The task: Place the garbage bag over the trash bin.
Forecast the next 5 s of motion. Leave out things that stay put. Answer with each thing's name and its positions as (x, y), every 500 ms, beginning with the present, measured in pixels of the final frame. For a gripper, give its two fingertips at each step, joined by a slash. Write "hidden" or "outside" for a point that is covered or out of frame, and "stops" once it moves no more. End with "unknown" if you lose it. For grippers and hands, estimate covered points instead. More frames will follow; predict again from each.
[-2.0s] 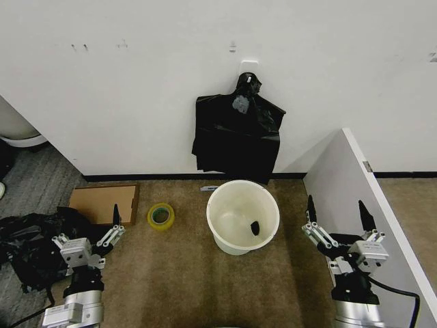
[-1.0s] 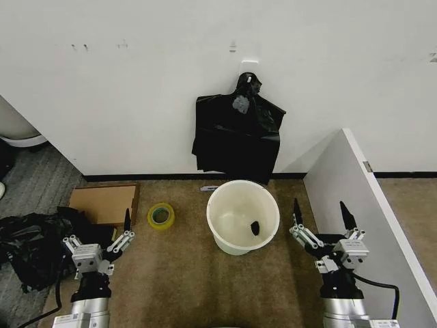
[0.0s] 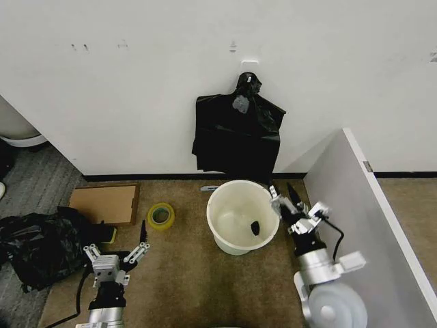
black garbage bag: (238, 133) (238, 133) (238, 133) (238, 133) (239, 132) (240, 132) (239, 133) (240, 134) (242, 140) (245, 147) (246, 155)
robot's left gripper: (106, 223)/(144, 222) (104, 232)/(142, 230) (99, 236)/(138, 232) (96, 236)/(135, 231) (95, 235)/(135, 230) (95, 235)/(135, 230) (94, 235)/(134, 230) (98, 234)/(137, 229) (102, 232)/(141, 228) (103, 231)/(142, 227) (103, 229)/(142, 225)
robot's right gripper: (285, 185)/(269, 179) (256, 155)/(252, 142) (246, 128)/(242, 115) (247, 114)/(241, 101) (242, 111)/(234, 100) (244, 106)/(241, 101) (243, 103)/(243, 103) (240, 130)/(240, 130) (242, 168)/(242, 168) (242, 194)/(242, 194) (240, 220)/(239, 220)

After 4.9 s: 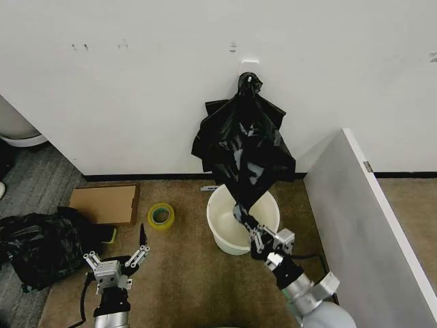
black garbage bag: (247, 152) (243, 166) (236, 171) (237, 167) (235, 167) (236, 166) (236, 166) (237, 166) (244, 166) (238, 164) (230, 161)
robot's left gripper: (103, 229)/(142, 225) (106, 229)/(144, 225) (113, 222)/(150, 221) (153, 173)/(188, 187) (185, 164)/(215, 190) (193, 161)/(217, 183) (219, 153)/(241, 175) (226, 162)/(247, 183) (230, 165)/(243, 176) (226, 156)/(228, 157) (219, 155)/(219, 155)
robot's right gripper: (241, 215)/(241, 215) (237, 243)/(237, 243) (236, 239)/(236, 240) (239, 220)/(238, 220) (226, 222)/(226, 222) (230, 221)/(230, 221) (231, 220)/(231, 220) (231, 219)/(231, 219) (231, 217)/(231, 217) (232, 216)/(232, 216) (230, 220)/(220, 227)

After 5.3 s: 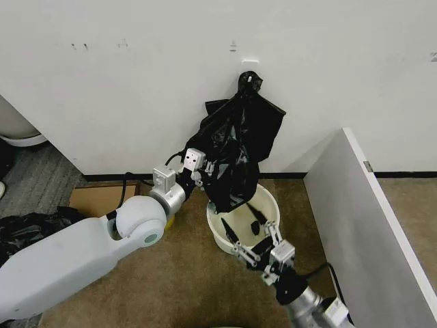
black garbage bag: (225, 160) (225, 160) (225, 160) (225, 159) (226, 159) (226, 159) (225, 160) (223, 164) (222, 176) (235, 172) (247, 178)
robot's left gripper: (219, 156)/(219, 156) (219, 159)/(219, 159) (219, 161)/(219, 161) (218, 158)/(218, 158) (214, 157)/(214, 158) (215, 157)/(215, 157) (213, 158)/(213, 158) (200, 158)/(200, 158) (199, 151)/(199, 151) (213, 146)/(213, 146) (218, 161)/(218, 162)
robot's right gripper: (247, 208)/(225, 222) (242, 206)/(216, 223) (239, 190)/(213, 205) (233, 188)/(221, 194) (235, 188)/(231, 190) (244, 189)/(226, 197) (238, 190)/(235, 192) (246, 193)/(245, 193) (259, 179)/(259, 179) (280, 160)/(280, 160) (278, 173)/(278, 173)

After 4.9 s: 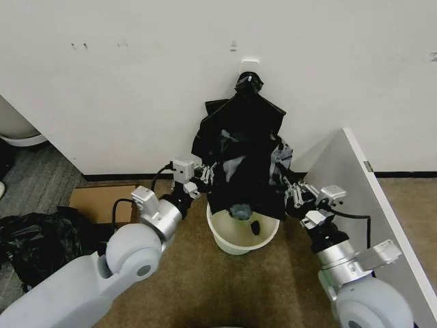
black garbage bag: (247, 175) (245, 191) (245, 198) (245, 206) (244, 214) (244, 219) (244, 220) (246, 225) (245, 229) (244, 233) (242, 234)
robot's left gripper: (219, 157)/(219, 157) (217, 173)/(217, 173) (214, 191)/(214, 191) (237, 195)/(237, 195) (239, 211)/(239, 211) (228, 216)/(228, 216) (221, 222)/(221, 222) (213, 234)/(213, 234) (206, 240)/(206, 240) (201, 246)/(202, 246) (197, 246)/(197, 246)
robot's right gripper: (280, 169)/(280, 169) (275, 192)/(275, 192) (284, 205)/(284, 205) (292, 211)/(292, 211) (292, 231)/(292, 231) (290, 241)/(290, 241) (289, 241)/(288, 241) (289, 243)/(288, 243) (287, 248)/(287, 248) (284, 250)/(284, 250) (282, 250)/(282, 250)

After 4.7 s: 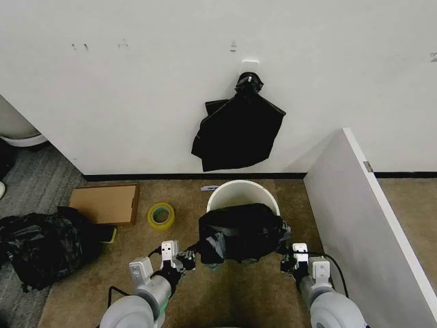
robot's left gripper: (199, 246)/(199, 246) (197, 246)/(197, 246) (196, 243)/(197, 243) (184, 244)/(199, 244) (177, 265)/(205, 266) (177, 273)/(206, 273) (172, 245)/(203, 248) (167, 258)/(201, 260) (156, 270)/(190, 271) (154, 277)/(189, 277) (135, 263)/(169, 263)
robot's right gripper: (282, 250)/(282, 250) (283, 250)/(282, 250) (283, 249)/(282, 249) (293, 251)/(278, 252) (306, 258)/(276, 262) (310, 249)/(279, 255) (301, 200)/(275, 214) (271, 181)/(253, 197) (244, 175)/(234, 195) (249, 173)/(240, 191) (245, 181)/(241, 188)

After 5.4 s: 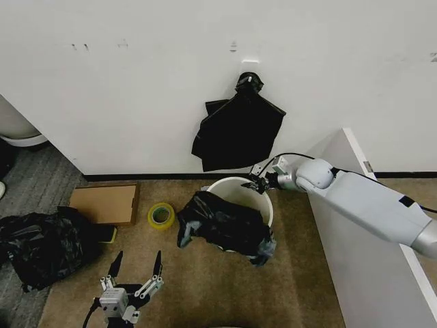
black garbage bag: (226, 225) (227, 221) (224, 219) (219, 218) (214, 218) (209, 219) (205, 225) (204, 230) (206, 235) stops
white trash bin: (236, 215) (242, 209) (242, 210) (240, 212) (235, 215) (229, 218) (226, 224) (225, 230) (227, 234) stops
robot's left gripper: (126, 253)/(161, 253) (126, 256)/(161, 256) (123, 253)/(158, 251) (115, 254)/(152, 251) (114, 257)/(151, 253) (113, 260)/(151, 256) (117, 262)/(154, 259) (121, 262)/(158, 259) (122, 260)/(159, 258) (142, 256)/(178, 257) (165, 247)/(195, 256)
robot's right gripper: (245, 185)/(244, 186) (251, 185)/(251, 186) (269, 191)/(268, 191) (269, 193)/(269, 193) (265, 206)/(264, 206) (258, 212)/(258, 212) (255, 218)/(255, 218) (253, 223)/(252, 223) (261, 225)/(247, 223) (284, 213)/(259, 212) (298, 219)/(271, 216)

